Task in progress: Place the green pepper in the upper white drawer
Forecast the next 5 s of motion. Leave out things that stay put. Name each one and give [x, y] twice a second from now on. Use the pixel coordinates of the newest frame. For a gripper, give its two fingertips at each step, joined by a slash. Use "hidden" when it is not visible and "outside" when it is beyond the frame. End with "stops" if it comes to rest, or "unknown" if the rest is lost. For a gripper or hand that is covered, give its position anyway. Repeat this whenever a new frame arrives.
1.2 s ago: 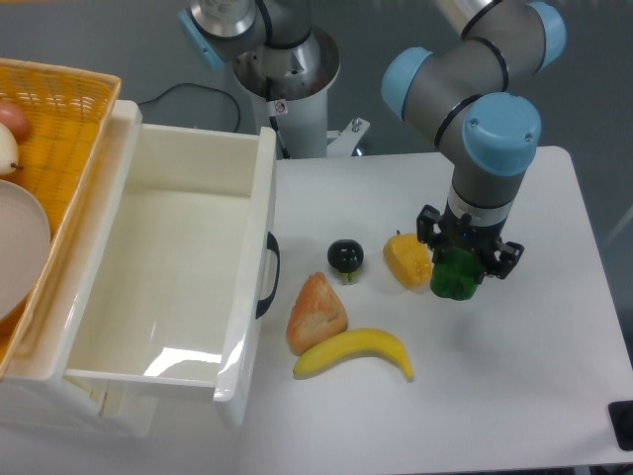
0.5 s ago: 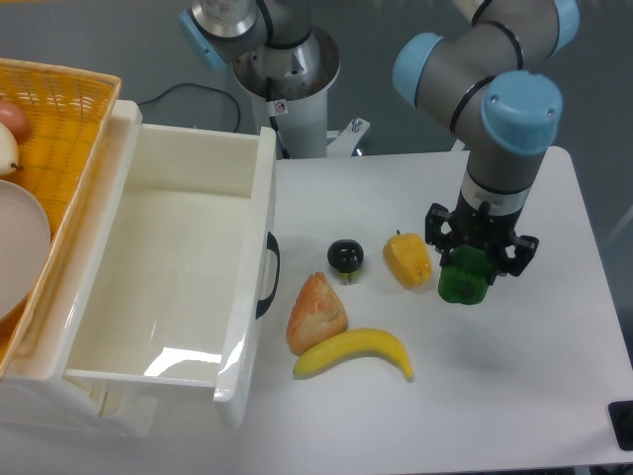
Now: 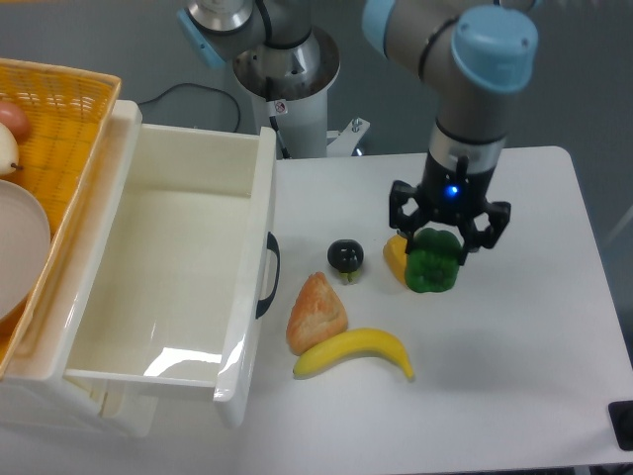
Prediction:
green bell pepper: [432, 260] [375, 235] [318, 209] [237, 206] [202, 214] [186, 237] [183, 251] [188, 269] [190, 273] stops
gripper: [455, 259]/[430, 254] [436, 238]/[409, 235] [343, 200]/[314, 196] [255, 200]/[228, 193] [226, 209]/[199, 201] [206, 235]/[181, 227] [205, 252]/[180, 244] [213, 258]/[165, 242] [215, 259]/[158, 239] [228, 258]/[164, 238] [295, 255]/[224, 242]

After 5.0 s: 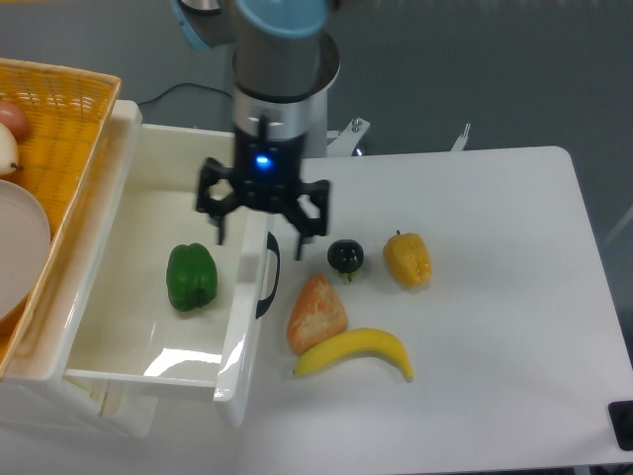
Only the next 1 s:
gripper: [295, 255]/[224, 242] [399, 249]/[329, 242] [456, 240]/[393, 235]

